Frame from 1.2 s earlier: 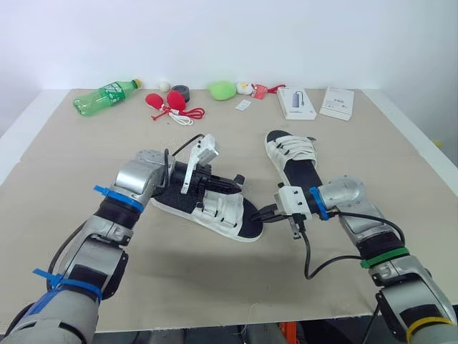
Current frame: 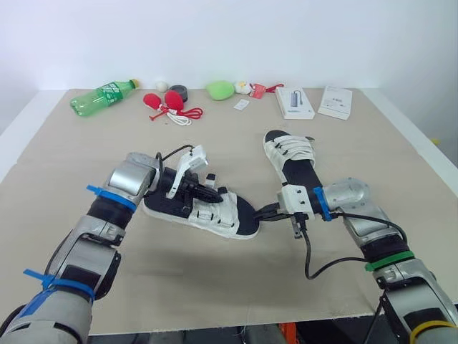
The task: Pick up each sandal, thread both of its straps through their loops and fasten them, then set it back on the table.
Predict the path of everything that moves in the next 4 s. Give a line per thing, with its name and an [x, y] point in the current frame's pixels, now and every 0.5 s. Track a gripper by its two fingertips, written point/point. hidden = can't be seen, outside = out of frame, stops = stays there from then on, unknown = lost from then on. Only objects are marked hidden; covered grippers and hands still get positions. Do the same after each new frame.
white strapped sandal with black insole: [201, 211] [200, 215] [200, 215] [200, 215] [201, 214] [200, 205] [174, 175] [133, 157] [141, 163]
left gripper: [223, 198]/[221, 201] [223, 191]/[222, 193] [183, 166]/[189, 179] [197, 171]/[199, 194] [209, 179]/[208, 205] [208, 185]/[207, 192] [177, 156]/[179, 160] [129, 137]/[132, 138] [140, 143]/[144, 145]
right gripper: [253, 214]/[254, 218] [253, 209]/[253, 212] [266, 163]/[268, 188] [273, 174]/[275, 202] [278, 184]/[282, 214] [278, 183]/[281, 214] [265, 169]/[266, 199] [250, 168]/[249, 198] [250, 168]/[250, 199]

